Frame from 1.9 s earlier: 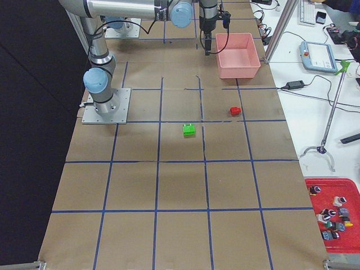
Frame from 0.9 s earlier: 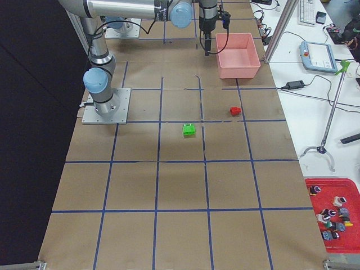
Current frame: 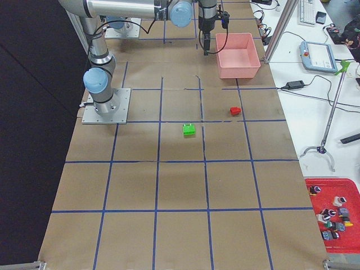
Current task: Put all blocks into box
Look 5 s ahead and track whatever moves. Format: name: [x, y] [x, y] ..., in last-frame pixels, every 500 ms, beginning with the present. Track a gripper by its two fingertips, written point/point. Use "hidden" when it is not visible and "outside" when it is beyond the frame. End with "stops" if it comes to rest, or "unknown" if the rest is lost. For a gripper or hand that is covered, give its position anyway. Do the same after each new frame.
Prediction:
green block: [189, 130] [189, 130] [189, 130] [189, 130] [189, 130] [189, 130] [189, 130] [189, 130] [189, 129] [201, 111] [219, 85]
robot's left gripper: outside outside outside outside [186, 3]/[183, 7] [186, 9]/[183, 14] [188, 11]/[185, 17] [189, 11]/[185, 17] [189, 13]/[186, 18] stops
robot's right gripper: [206, 44]/[206, 55] [200, 49]/[200, 60] [199, 59]/[202, 70] [197, 93]/[200, 105] [192, 112]/[195, 125] [189, 119]/[192, 131] [188, 122]/[190, 135] [187, 123]/[189, 136] [187, 125]/[189, 134] [195, 119]/[197, 127] [224, 84]/[230, 92]

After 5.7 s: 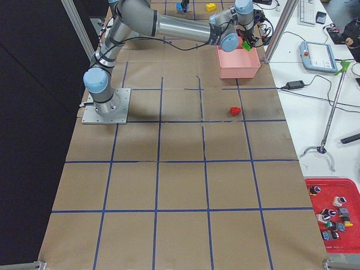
green block: [246, 46] [240, 55] hidden hidden hidden hidden hidden [238, 62] stops
blue block: [182, 7] hidden hidden hidden [228, 18] [232, 37] [236, 47] [238, 54] stops
robot's left gripper: [187, 13]/[186, 14] [191, 6]/[190, 7] [203, 1]/[202, 1] [222, 10]/[222, 11] [235, 24]/[235, 25] [239, 42]/[240, 43] [241, 41]/[243, 46] [242, 22]/[246, 27] [238, 0]/[241, 5] outside outside
robot's right gripper: [245, 43]/[252, 48] [239, 40]/[246, 46] [236, 39]/[246, 48] [241, 48]/[250, 59] [236, 77]/[243, 88] [232, 94]/[238, 105] [231, 103]/[235, 115] [232, 105]/[235, 117] [232, 107]/[234, 116] [231, 108]/[233, 116] [232, 110]/[233, 114]

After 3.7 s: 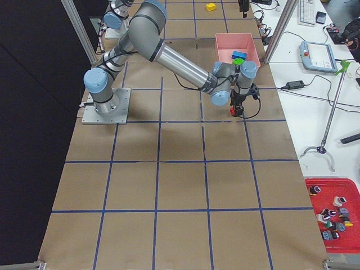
red block: [235, 111] [236, 111] [236, 110] [238, 105] [245, 80] [247, 61] [244, 48] [240, 36] [233, 44] [226, 53] [226, 53]
yellow block: [211, 7] [211, 7] [211, 7] [211, 7] [211, 7] [211, 7] hidden hidden hidden hidden [232, 2]
robot's left gripper: [242, 14]/[245, 19] outside/[238, 1] outside outside/[221, 1] [210, 2]/[217, 6] [209, 6]/[216, 10] [209, 7]/[215, 11] [209, 8]/[214, 11] [212, 2]/[217, 5] outside [229, 1]/[231, 5]
robot's right gripper: [232, 106]/[235, 117] [232, 107]/[234, 116] [231, 109]/[232, 115] [234, 108]/[236, 113] [244, 90]/[246, 94] [242, 52]/[244, 56] [240, 36]/[242, 39] [238, 36]/[241, 42] [237, 34]/[242, 44] [234, 36]/[241, 45] [207, 28]/[213, 36]

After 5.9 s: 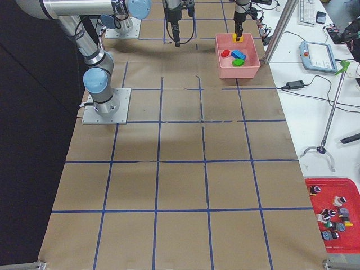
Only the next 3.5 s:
yellow block: [238, 38] [240, 41] [242, 45] stops
robot's left gripper: [237, 35]/[239, 41] [243, 36]/[245, 43] [243, 20]/[246, 27] [231, 2]/[233, 9] outside outside outside outside
robot's right gripper: [178, 36]/[179, 47] [183, 26]/[184, 37] [187, 30]/[188, 41] [191, 39]/[193, 50] [190, 32]/[192, 43] [189, 32]/[191, 43] [189, 33]/[190, 44] [187, 36]/[189, 47]

